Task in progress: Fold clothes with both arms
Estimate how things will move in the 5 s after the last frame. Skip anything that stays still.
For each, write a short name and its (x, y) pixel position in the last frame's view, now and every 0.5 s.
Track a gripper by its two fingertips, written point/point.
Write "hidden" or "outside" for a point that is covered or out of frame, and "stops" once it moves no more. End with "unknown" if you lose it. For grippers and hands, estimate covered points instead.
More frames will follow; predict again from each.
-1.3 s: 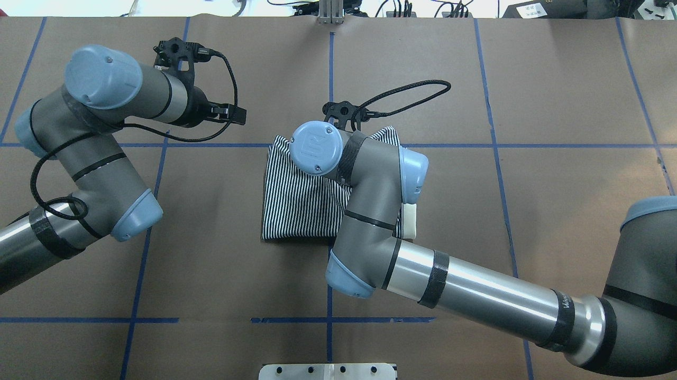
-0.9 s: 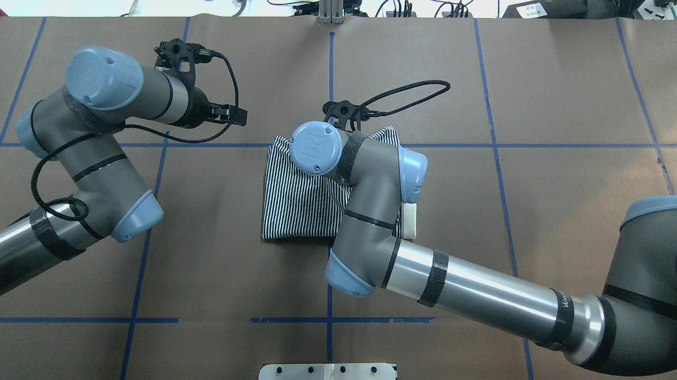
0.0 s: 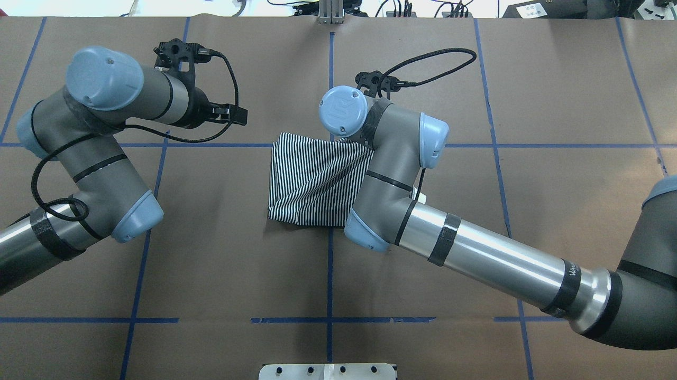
black-and-white striped garment: (340, 177) (344, 176) (344, 176) (344, 176) (344, 176) (344, 176) (344, 176) (344, 176) (339, 175) (321, 170) (316, 168)
robot's left gripper: (206, 118)/(244, 121) (209, 124)/(246, 126) (234, 152)/(271, 150) (263, 151)/(282, 147) (270, 153)/(286, 150) (275, 158)/(290, 155) (279, 161)/(288, 160) (283, 162)/(283, 162) (276, 155)/(277, 155) (254, 141)/(254, 141) (232, 129)/(249, 131)
robot's right gripper: (385, 135)/(385, 135) (381, 127)/(390, 128) (370, 108)/(407, 115) (380, 110)/(419, 116) (385, 113)/(425, 119) (387, 114)/(426, 121) (387, 115)/(426, 121) (387, 116)/(426, 122) (386, 117)/(425, 123) (387, 118)/(426, 124) (392, 119)/(431, 125)

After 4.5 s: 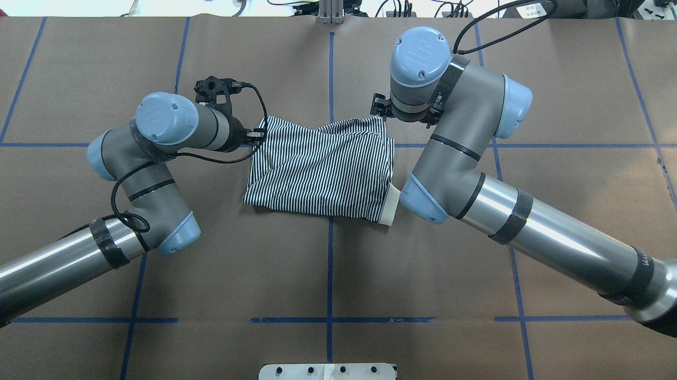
robot's left gripper: (255, 141)/(255, 141) (236, 131)/(250, 132) (149, 100)/(185, 114) (5, 69)/(44, 95) outside outside outside outside outside outside outside
robot's right gripper: (387, 118)/(426, 124) (390, 119)/(429, 125) (460, 121)/(504, 120) (632, 129)/outside outside outside outside stops

